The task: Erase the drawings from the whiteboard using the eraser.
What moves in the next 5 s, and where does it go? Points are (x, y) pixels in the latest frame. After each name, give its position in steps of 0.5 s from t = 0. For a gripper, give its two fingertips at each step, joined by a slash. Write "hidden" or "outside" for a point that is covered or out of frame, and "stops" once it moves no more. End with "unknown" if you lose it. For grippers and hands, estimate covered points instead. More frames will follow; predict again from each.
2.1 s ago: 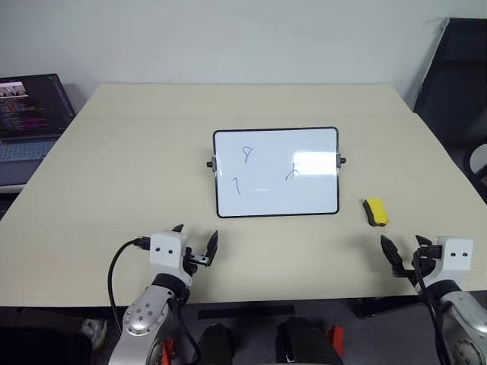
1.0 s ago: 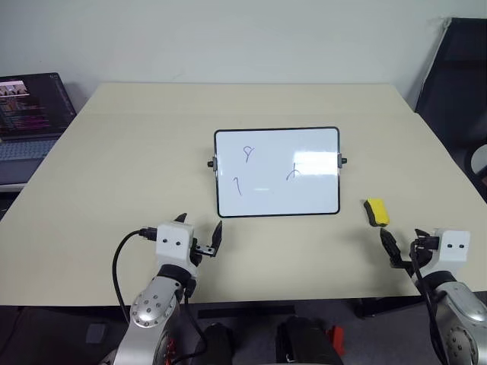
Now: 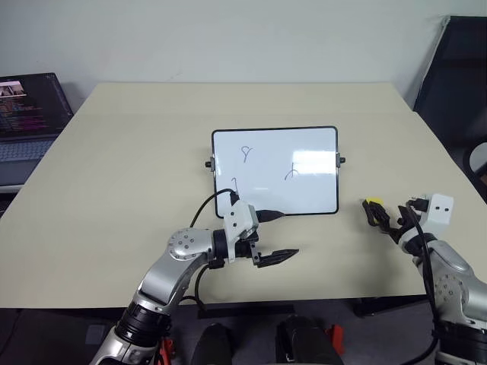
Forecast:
yellow and black eraser: (376, 212) (376, 212) (376, 212) (367, 196) (355, 178) (321, 160) (291, 173) (298, 172) (305, 170) (299, 177) (306, 166)
left gripper: (285, 214)/(299, 250) (283, 214)/(295, 249) (279, 214)/(292, 248) (269, 199)/(283, 231) (256, 182)/(272, 211) (253, 171)/(270, 200) (245, 172)/(263, 200) (239, 174)/(258, 202) stops
right gripper: (369, 202)/(399, 205) (364, 202)/(389, 205) (365, 203)/(385, 208) (355, 190)/(375, 192) (342, 173)/(362, 172) (308, 156)/(328, 152) (281, 173)/(299, 166) (289, 173)/(305, 166) (296, 172)/(312, 165) (290, 180)/(306, 171) (298, 169)/(313, 161)

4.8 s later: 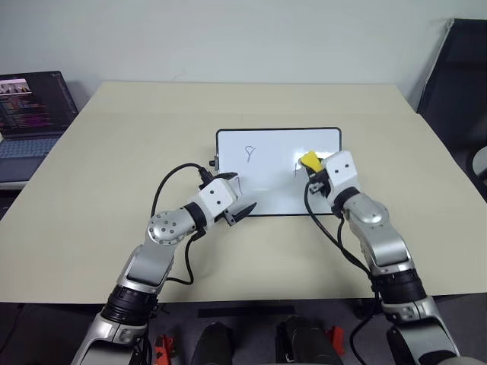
yellow and black eraser: (313, 163) (296, 170) (311, 174) (299, 174) (303, 164) (308, 161) (313, 157) (311, 163) (306, 171) (302, 179) (303, 175)
left gripper: (238, 173)/(257, 202) (238, 173)/(257, 202) (239, 173)/(257, 202) (240, 172)/(258, 201) (240, 172)/(258, 201) (239, 173)/(258, 202) (239, 174)/(257, 203) (239, 174)/(258, 203) (239, 174)/(258, 203) (239, 174)/(258, 203) (227, 177)/(249, 204)
right gripper: (304, 166)/(320, 158) (289, 173)/(303, 165) (303, 177)/(318, 169) (291, 177)/(306, 168) (296, 167)/(310, 158) (300, 164)/(314, 155) (305, 160)/(319, 151) (303, 166)/(317, 156) (297, 173)/(312, 163) (292, 180)/(307, 170) (292, 177)/(308, 166)

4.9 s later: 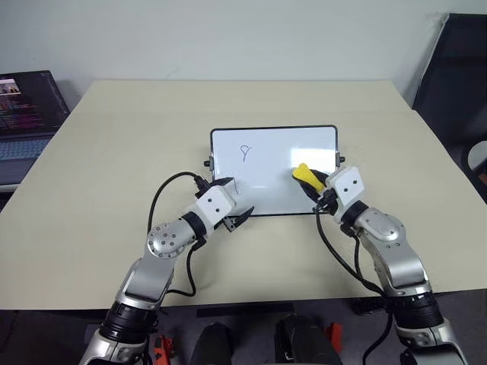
yellow and black eraser: (308, 178) (285, 161) (260, 148) (251, 161) (256, 142) (255, 136) (248, 145) (242, 153) (244, 147) (248, 153) (253, 159)
left gripper: (234, 178)/(254, 206) (202, 173)/(228, 197) (197, 173)/(225, 195) (202, 171)/(229, 194) (203, 169)/(230, 192) (204, 168)/(231, 192) (206, 169)/(233, 193) (207, 170)/(234, 193) (206, 172)/(233, 195) (201, 186)/(230, 206) (195, 199)/(227, 216)
right gripper: (297, 180)/(313, 170) (274, 163)/(289, 153) (251, 151)/(266, 138) (244, 165)/(257, 154) (249, 146)/(262, 135) (248, 140)/(261, 129) (242, 150)/(255, 138) (237, 158)/(248, 146) (239, 152)/(250, 140) (241, 158)/(253, 145) (244, 163)/(257, 151)

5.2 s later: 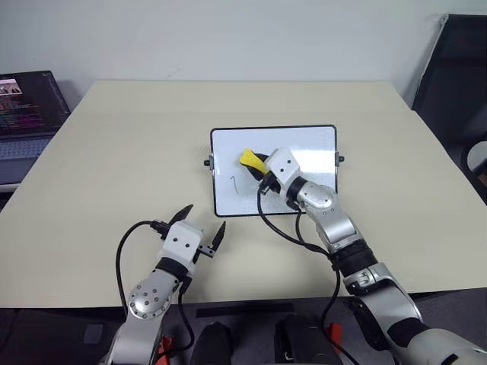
yellow and black eraser: (254, 162) (242, 182) (239, 190) (242, 178) (248, 185) (258, 174) (294, 188) (375, 200) (404, 211) (399, 215) (395, 220)
left gripper: (193, 205)/(225, 221) (196, 196)/(228, 214) (197, 191)/(229, 208) (198, 191)/(229, 209) (198, 193)/(229, 210) (200, 191)/(230, 210) (222, 191)/(248, 213) (276, 196)/(289, 227) (301, 201)/(308, 235) (302, 202)/(308, 237) (303, 204)/(309, 240)
right gripper: (245, 165)/(258, 154) (236, 187)/(247, 174) (232, 197)/(244, 183) (236, 184)/(247, 170) (243, 192)/(253, 177) (252, 179)/(263, 167) (287, 192)/(299, 181) (365, 200)/(382, 194) (391, 208)/(412, 203) (385, 209)/(408, 206) (378, 211)/(405, 209)

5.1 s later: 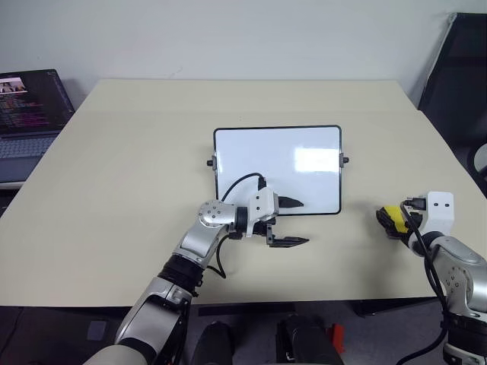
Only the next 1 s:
left gripper: (304, 205)/(309, 240) (262, 205)/(277, 231) (210, 206)/(238, 218)
right gripper: (377, 211)/(404, 210) (391, 221)/(424, 223) (408, 234)/(447, 240)

